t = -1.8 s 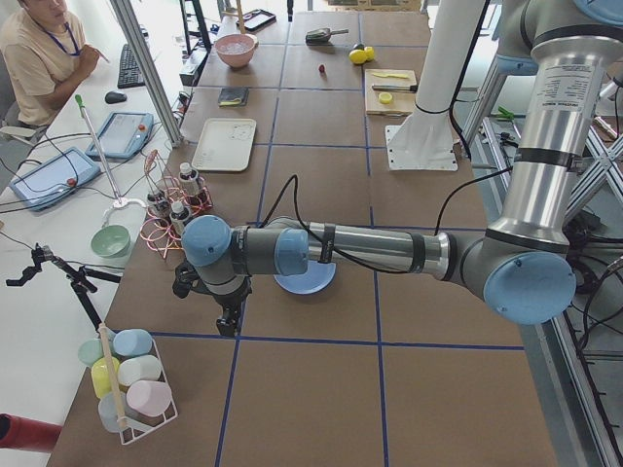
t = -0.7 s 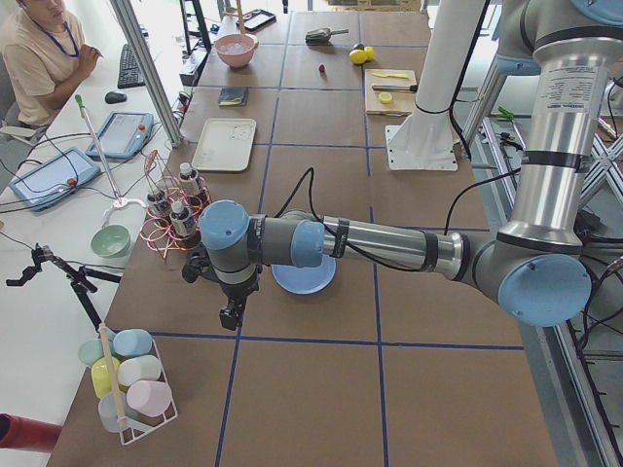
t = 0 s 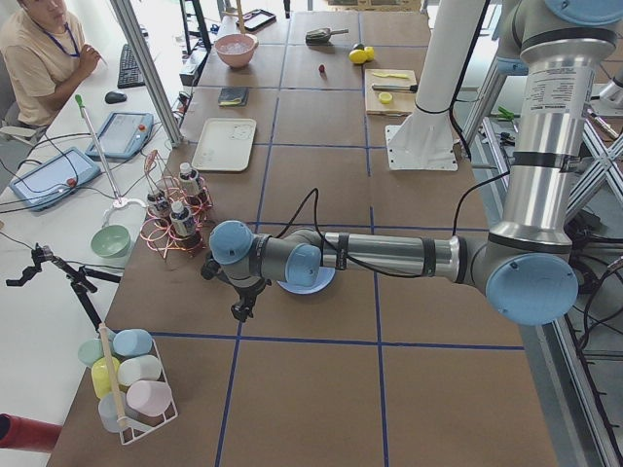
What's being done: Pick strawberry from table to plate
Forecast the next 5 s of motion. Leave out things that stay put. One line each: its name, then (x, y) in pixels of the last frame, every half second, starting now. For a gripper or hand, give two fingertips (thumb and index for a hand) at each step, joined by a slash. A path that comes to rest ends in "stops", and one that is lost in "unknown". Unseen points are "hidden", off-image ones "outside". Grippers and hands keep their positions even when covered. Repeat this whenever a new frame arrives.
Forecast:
blue plate: (305, 267) (305, 267) (305, 267) (305, 267) (305, 267) hidden hidden hidden hidden (315, 141) (315, 141)
human hand on the left: (93, 51)/(100, 56) (93, 51)/(100, 56) (93, 51)/(100, 56) (93, 51)/(100, 56) (86, 53)/(93, 58) (70, 58)/(78, 62) (55, 63)/(63, 67) (48, 64)/(58, 69) (42, 95)/(49, 101) (36, 130)/(40, 138) (35, 132)/(39, 140)
human hand on the right: outside outside outside outside outside outside (77, 68)/(75, 76) (53, 45)/(49, 45) (40, 31)/(35, 27) (34, 24)/(29, 19) (35, 21)/(30, 16)
robot's left gripper: (250, 315)/(267, 286) (267, 302)/(282, 276) (278, 302)/(292, 278) (283, 302)/(296, 281) (287, 301)/(296, 287) (288, 292)/(289, 290) (275, 240)/(275, 239) (283, 179)/(283, 178) (307, 157)/(307, 156) (317, 158)/(317, 157) (316, 159)/(316, 158)

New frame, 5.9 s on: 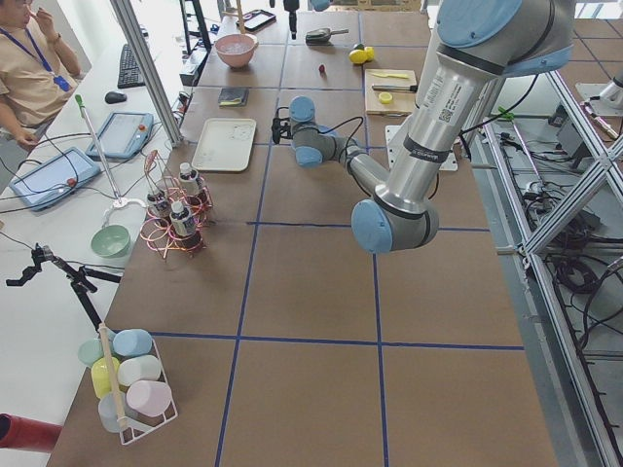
red strawberry: (322, 69) (322, 69) (322, 69) (322, 69) (322, 69) (322, 69) (320, 68) (316, 68) (311, 78) (313, 102) (315, 125)
human hand on the right: (36, 17)/(32, 11) (36, 17)/(32, 12) (33, 20)/(28, 16) (30, 22)/(24, 17) (27, 21)/(21, 16) (25, 20)/(19, 15) (28, 21)/(22, 16) (33, 24)/(28, 19) (42, 31)/(38, 27) (49, 37)/(45, 33) (56, 43)/(53, 39)
robot's left gripper: (302, 158)/(303, 141) (298, 154)/(299, 137) (299, 151)/(299, 133) (299, 151)/(299, 133) (297, 151)/(297, 132) (297, 149)/(297, 130) (297, 149)/(297, 129) (298, 147)/(298, 128) (299, 147)/(299, 127) (290, 172)/(292, 152) (285, 204)/(291, 184)
robot's right gripper: (294, 42)/(294, 36) (305, 68)/(307, 62) (310, 72)/(313, 66) (318, 77)/(321, 70) (322, 78)/(324, 70) (321, 77)/(323, 72) (320, 75)/(321, 72) (315, 73)/(316, 70) (309, 81)/(310, 77) (314, 108)/(317, 105) (312, 132)/(315, 129)

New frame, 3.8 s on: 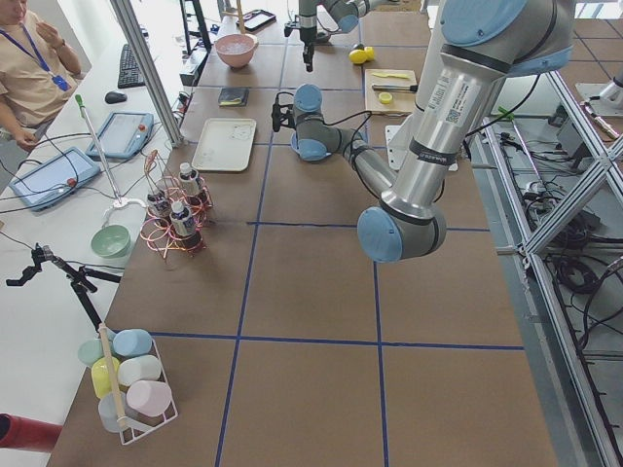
red strawberry: (310, 68) (312, 93) (315, 117) hidden hidden hidden hidden (315, 142) stops
human hand on the right: (39, 29)/(35, 24) (46, 35)/(43, 31) (54, 41)/(50, 37) outside outside outside outside outside outside outside outside
robot's left gripper: (299, 146)/(299, 126) (294, 158)/(295, 138) (286, 196)/(292, 176) (283, 209)/(290, 189) (283, 209)/(290, 190) (283, 210)/(290, 190) (283, 210)/(290, 190) (274, 224)/(284, 205) (256, 247)/(269, 229) (227, 262)/(244, 242) (233, 253)/(248, 229)
robot's right gripper: (308, 73)/(310, 70) (312, 98)/(314, 95) (313, 124)/(315, 121) (312, 142)/(315, 138) (313, 145)/(316, 142) (313, 146)/(316, 142) (311, 145)/(318, 136) (309, 120)/(317, 112) (303, 88)/(310, 81) (300, 66)/(304, 58) (299, 52)/(301, 43)

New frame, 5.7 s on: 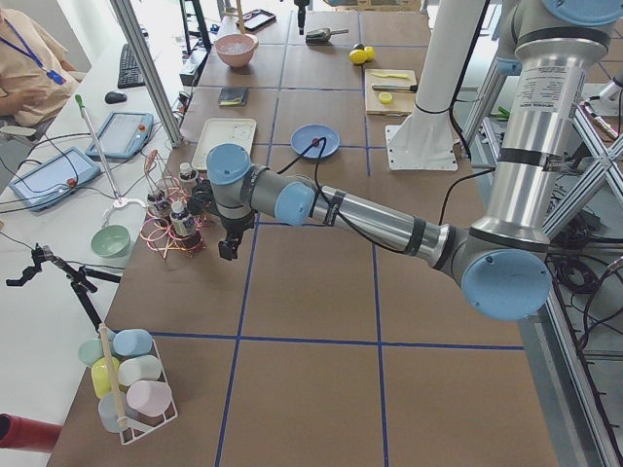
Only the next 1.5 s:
human hand on the left: (39, 90)/(48, 93) (12, 23)/(8, 16) (12, 24)/(9, 17) (20, 32)/(25, 35)

